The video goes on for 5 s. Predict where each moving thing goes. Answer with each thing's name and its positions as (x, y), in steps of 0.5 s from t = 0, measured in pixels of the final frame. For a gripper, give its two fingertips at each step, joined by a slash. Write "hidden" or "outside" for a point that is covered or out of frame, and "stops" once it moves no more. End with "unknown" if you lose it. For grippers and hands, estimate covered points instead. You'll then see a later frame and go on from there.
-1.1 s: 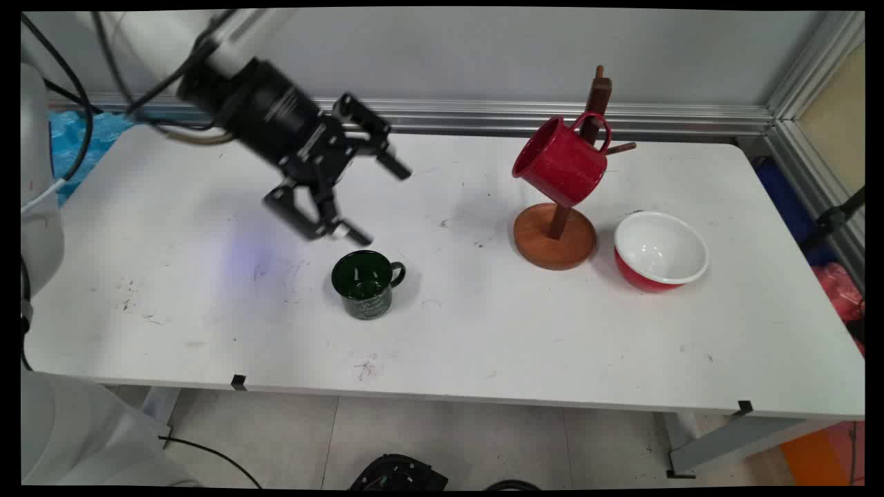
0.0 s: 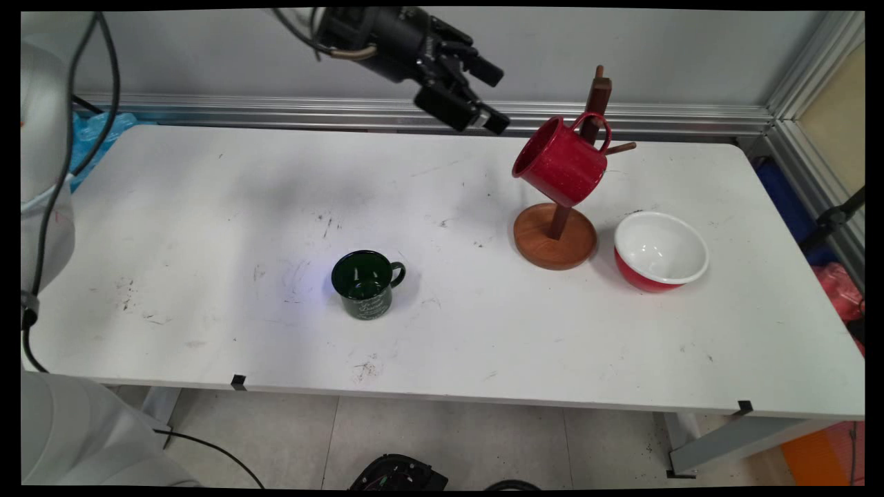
red mug: (562, 160) (562, 160) (563, 160) (565, 158) (566, 156) (568, 153) (571, 150) (578, 138) (559, 129) (525, 124) (482, 121)
black robot gripper: (503, 127)/(499, 79) (530, 143)/(523, 98) (545, 167)/(541, 127) (554, 175)/(551, 146) (563, 182)/(560, 162) (571, 188)/(569, 178) (573, 186)/(572, 177) (578, 176)/(578, 168) (556, 170)/(556, 162) (520, 167)/(521, 159) (474, 166)/(477, 157)

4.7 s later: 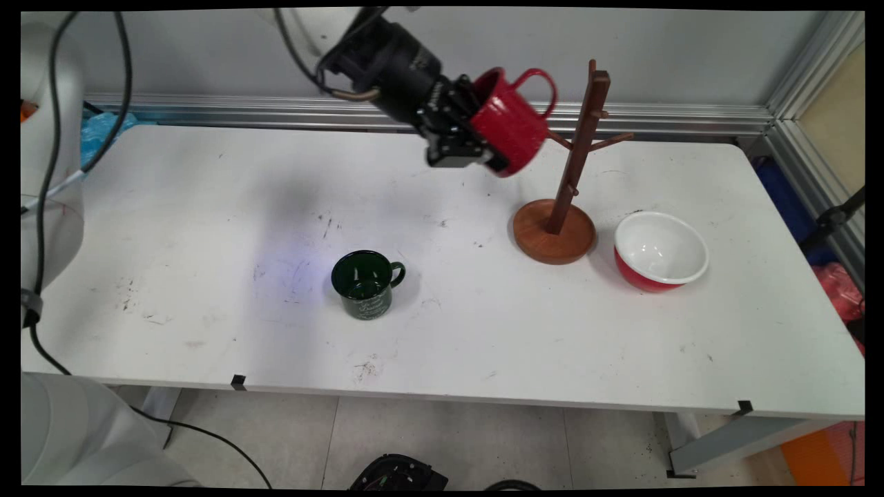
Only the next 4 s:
red mug: (510, 121) (460, 120) (437, 118) (428, 130) (421, 148) (415, 167) (409, 184) (408, 189) (406, 193)
black robot gripper: (503, 166)/(504, 157) (451, 165)/(454, 157) (424, 160)/(428, 153) (411, 168)/(415, 161) (403, 182)/(408, 175) (395, 196)/(400, 189) (387, 210)/(394, 201) (381, 218)/(399, 200) (375, 227)/(403, 198)

